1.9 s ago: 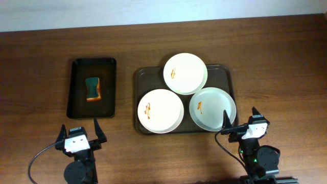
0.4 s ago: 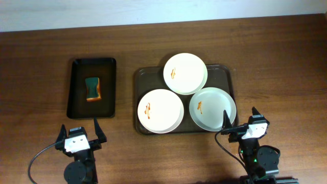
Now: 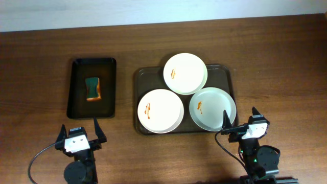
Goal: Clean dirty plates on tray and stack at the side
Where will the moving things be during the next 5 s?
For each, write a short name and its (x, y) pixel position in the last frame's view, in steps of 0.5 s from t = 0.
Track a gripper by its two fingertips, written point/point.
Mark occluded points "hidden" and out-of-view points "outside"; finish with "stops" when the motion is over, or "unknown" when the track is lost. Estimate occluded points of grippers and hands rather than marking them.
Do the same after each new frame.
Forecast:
green and orange sponge: (93, 89) (93, 89) (93, 89) (93, 89) (93, 89) (93, 89) (95, 89) (96, 88) (95, 93) (92, 99) (93, 95)
robot's left gripper: (65, 125)/(94, 117) (86, 118)/(113, 119) (124, 125)/(143, 155) (83, 95)/(107, 93) (81, 101)/(103, 96) (81, 87)/(97, 84) (86, 93)/(102, 90) (91, 91)/(104, 90) (91, 80)/(92, 80) (90, 97)/(102, 96) (96, 95)/(97, 94)

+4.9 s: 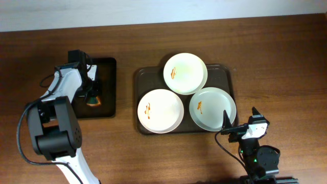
green and orange sponge: (93, 98) (89, 87) (87, 79) (89, 84) (85, 83) (81, 82) (84, 85) (84, 85) (84, 85) (100, 87) (134, 102)
robot's left gripper: (96, 93)/(97, 93) (79, 62)/(79, 62) (80, 53)/(80, 53) (82, 56)/(83, 56) (94, 72)/(95, 72) (80, 71)/(80, 71) (84, 73)/(85, 73) (84, 74)/(85, 74) (84, 74)/(85, 74) (95, 73)/(96, 73) (147, 97)/(147, 97)
robot's right gripper: (226, 111)/(252, 109) (226, 111)/(252, 109) (226, 111)/(252, 109) (226, 111)/(252, 109) (224, 123)/(247, 104) (220, 86)/(246, 68) (183, 89)/(203, 84) (175, 99)/(183, 96) (178, 104)/(182, 103) (178, 109)/(178, 109) (178, 109)/(178, 109)

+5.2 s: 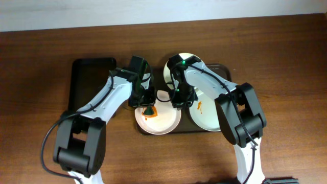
green and orange sponge: (150, 110) (155, 113) (149, 114) (152, 107) (153, 110) (154, 108) (157, 105) (159, 111) (148, 109) (141, 102) (142, 110)
robot's left gripper: (154, 103)/(154, 103) (161, 104)/(161, 104) (151, 108)/(151, 108) (155, 97)/(156, 97) (154, 104)/(159, 103) (153, 99)/(160, 98) (154, 98)/(160, 98) (160, 106)/(160, 106) (144, 109)/(144, 109) (153, 95)/(153, 95) (141, 105)/(141, 105)

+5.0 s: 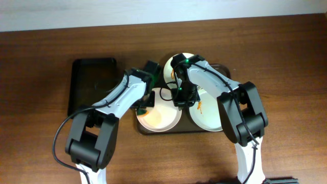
green and orange sponge: (142, 110) (101, 82) (101, 93) (102, 98) (102, 99) (102, 99) (102, 98) (101, 87) (99, 81) (95, 77) (98, 75)
pale pink plate: (159, 110) (159, 110) (155, 97) (182, 76) (169, 79) (234, 46) (274, 76) stops
cream plate: (185, 74) (185, 74) (185, 74) (185, 74) (185, 74) (185, 74) (185, 74) (185, 74) (185, 74) (185, 74) (179, 82)
robot's left gripper: (141, 105)/(141, 105) (98, 74)/(98, 74) (99, 86)/(99, 86) (100, 93)/(100, 93) (100, 94)/(100, 94) (100, 94)/(100, 94) (100, 93)/(100, 93) (97, 74)/(97, 74) (102, 88)/(102, 88) (92, 67)/(92, 67) (92, 67)/(92, 67)
robot's right gripper: (180, 109)/(180, 109) (180, 109)/(181, 109) (178, 91)/(179, 91) (203, 68)/(203, 68) (186, 71)/(186, 71) (259, 57)/(260, 57) (290, 75)/(295, 80) (250, 67)/(257, 74) (210, 66)/(230, 75) (203, 68)/(217, 71) (194, 81)/(194, 81)

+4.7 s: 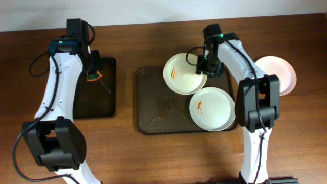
green and orange sponge: (94, 76) (101, 75) (107, 74) (156, 93) (153, 102) (149, 101) (157, 98) (160, 104) (130, 81) (89, 73) (94, 92)
cream plate: (185, 74) (174, 87) (163, 100) (163, 100) (162, 100) (161, 101) (160, 101) (162, 102) (163, 102) (182, 73) (177, 73)
robot's left gripper: (92, 67)/(92, 67) (92, 67)/(92, 67) (106, 66)/(106, 66) (156, 87)/(156, 87) (162, 96)/(162, 96) (140, 96)/(140, 96) (164, 96)/(164, 96) (161, 104)/(161, 104) (131, 76)/(131, 76) (88, 66)/(88, 66) (94, 90)/(94, 90)
robot's right gripper: (199, 74)/(209, 76) (184, 93)/(185, 93) (185, 101)/(185, 101) (185, 101)/(185, 101) (185, 101)/(185, 101) (181, 101)/(181, 101) (181, 101)/(182, 101) (183, 102)/(183, 102) (185, 101)/(185, 101) (203, 67)/(203, 67) (185, 63)/(185, 63)

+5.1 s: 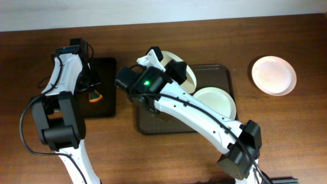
green and orange sponge: (95, 96) (95, 93) (95, 92) (96, 91) (102, 80) (107, 72) (106, 71) (106, 71) (108, 71) (119, 72) (130, 73)
cream plate: (176, 73) (262, 58) (282, 66) (274, 75) stops
pale blue plate: (213, 109) (213, 109) (213, 109) (213, 109) (213, 109) (213, 109) (213, 109) (199, 106) (185, 104) (180, 103) (175, 102)
robot's left gripper: (94, 90)/(94, 90) (94, 88)/(94, 88) (94, 86)/(94, 86) (94, 86)/(94, 86) (98, 65)/(98, 65) (106, 67)/(106, 67) (104, 66)/(104, 66) (104, 65)/(104, 65) (104, 65)/(104, 65) (104, 65)/(104, 65) (116, 65)/(116, 65)
robot's right gripper: (186, 63)/(186, 63) (261, 57)/(261, 57) (304, 83)/(304, 84) (261, 84)/(272, 95) (235, 103)/(248, 108) (232, 120)/(240, 123) (229, 118)/(235, 120) (199, 119)/(205, 120) (204, 111)/(212, 114) (199, 119)/(203, 120) (200, 115)/(200, 115)

